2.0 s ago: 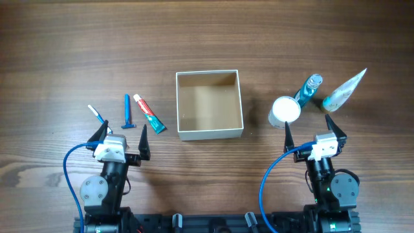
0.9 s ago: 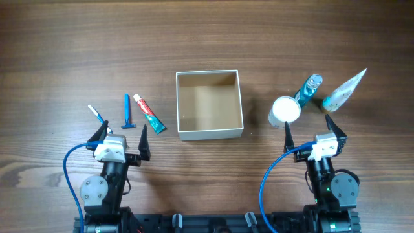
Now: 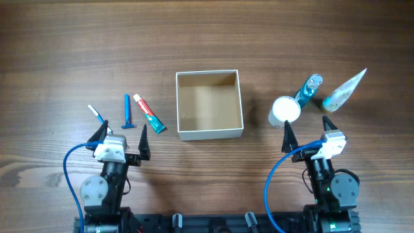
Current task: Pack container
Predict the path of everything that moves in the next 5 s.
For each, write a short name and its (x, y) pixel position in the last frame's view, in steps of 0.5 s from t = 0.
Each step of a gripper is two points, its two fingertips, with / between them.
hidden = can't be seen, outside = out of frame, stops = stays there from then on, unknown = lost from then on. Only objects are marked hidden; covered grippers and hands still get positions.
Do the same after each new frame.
robot's left gripper: (108, 122)/(144, 126) (109, 127)/(143, 127) (101, 115)/(136, 109) (98, 109)/(134, 102) stops
robot's right gripper: (287, 122)/(322, 117) (288, 120)/(320, 120) (283, 127)/(316, 130) (286, 111)/(318, 123) (283, 99)/(313, 111) (279, 101)/(307, 116) (279, 97)/(308, 112) (272, 100)/(301, 114) (276, 104)/(307, 113) (268, 106)/(300, 107) (268, 111)/(299, 113)

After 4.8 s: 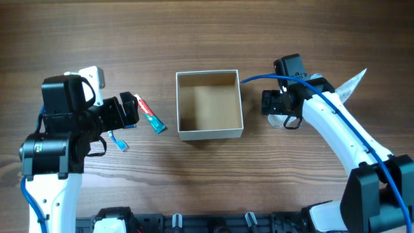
white round jar: (283, 112) (283, 112) (282, 112) (281, 112) (283, 117) hidden hidden (196, 93) (193, 93) stops
robot's left gripper: (100, 108)/(136, 101) (100, 108)/(136, 101) (100, 108)/(136, 101) (100, 108)/(136, 101) (100, 108)/(136, 101) (97, 112)/(133, 103) (93, 115)/(129, 104) stops
robot's right gripper: (267, 106)/(299, 108) (268, 109)/(299, 111) (267, 108)/(297, 109) (269, 108)/(294, 110) (270, 112)/(295, 113) (233, 73)/(263, 68) (190, 90)/(214, 81) (183, 88)/(206, 79) (183, 91)/(212, 79) (280, 57)/(316, 69) (294, 73)/(325, 87)

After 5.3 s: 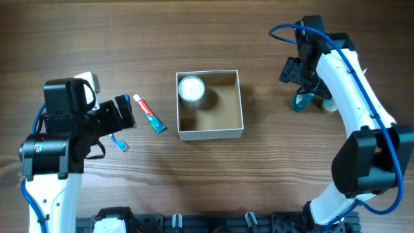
blue mouthwash bottle: (307, 93) (307, 93) (305, 93) (283, 80) (238, 72) (216, 89) (211, 90) stops
white lotion tube: (343, 93) (343, 93) (343, 93) (343, 93) (343, 93) (343, 93) (343, 93) (343, 93) (341, 88) (330, 68) (302, 45)
robot's right gripper: (291, 80)/(321, 93) (296, 83)/(321, 92) (301, 85)/(312, 89) (295, 82)/(306, 85) (225, 75)/(237, 72) (211, 81)/(223, 79) (202, 81)/(228, 77) (303, 48)/(341, 64) (333, 79)/(360, 102) (342, 91)/(343, 92) (301, 58)/(303, 58)

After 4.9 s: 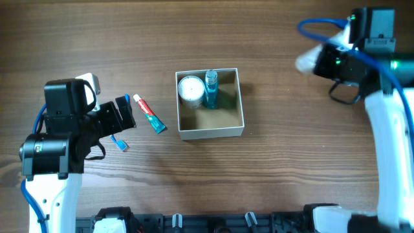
white lotion tube: (322, 52) (280, 54) (252, 64) (224, 75) stops
red and teal toothpaste tube: (149, 115) (149, 115) (149, 115) (149, 115) (149, 115) (149, 115) (149, 115) (156, 106) (164, 94) (184, 97) (199, 108)
robot's left gripper: (94, 118)/(129, 108) (94, 118)/(129, 108) (94, 118)/(129, 108) (94, 119)/(129, 108) (99, 113)/(134, 101) (127, 108)/(155, 94) (137, 117)/(159, 105) (151, 116)/(157, 113) (148, 110)/(148, 110) (202, 98)/(203, 98) (211, 108)/(211, 108)
robot's right gripper: (325, 64)/(327, 64) (241, 70)/(243, 69) (227, 75)/(242, 72) (231, 72)/(252, 69) (298, 79)/(330, 92) (302, 100)/(336, 109) (301, 103)/(335, 111) (301, 103)/(335, 111) (301, 103)/(335, 111) (301, 103)/(335, 110) (325, 99)/(358, 115)

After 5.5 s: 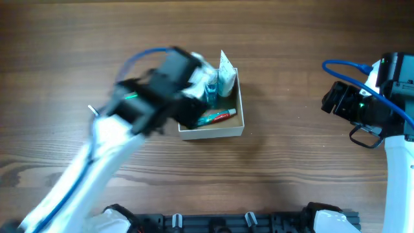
blue razor: hidden (128, 113) (128, 113) (128, 113) hidden hidden hidden (212, 111) stops
robot's left gripper: (176, 86)/(202, 111) (90, 98)/(122, 89) (117, 115)/(146, 109) (124, 117)/(136, 115) (130, 118)/(130, 118) (194, 91)/(194, 91) (210, 107)/(213, 113) (147, 76)/(180, 95) (67, 106)/(94, 86) (95, 133)/(118, 114) (100, 129)/(108, 122)

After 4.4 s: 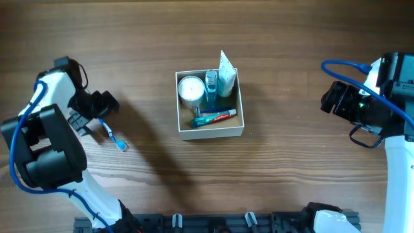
blue and white toothbrush: (108, 128) (108, 128) (108, 128) (163, 101) (200, 100) (213, 115) (215, 122) stops
robot's left gripper: (93, 130)/(117, 111) (96, 132)/(114, 117) (105, 126)/(105, 126) (140, 67)/(140, 67) (214, 99)/(214, 100) (209, 92)/(219, 111) (123, 68)/(160, 70) (102, 82)/(136, 71) (102, 135)/(140, 132) (102, 155)/(139, 152) (102, 156)/(139, 152)
robot's right gripper: (324, 98)/(356, 113) (324, 98)/(356, 114) (324, 98)/(356, 114) (324, 98)/(357, 113) (324, 98)/(357, 113) (324, 98)/(357, 113) (288, 70)/(325, 71) (284, 64)/(323, 63) (292, 138)/(322, 146) (287, 148)/(312, 163) (287, 126)/(322, 121)

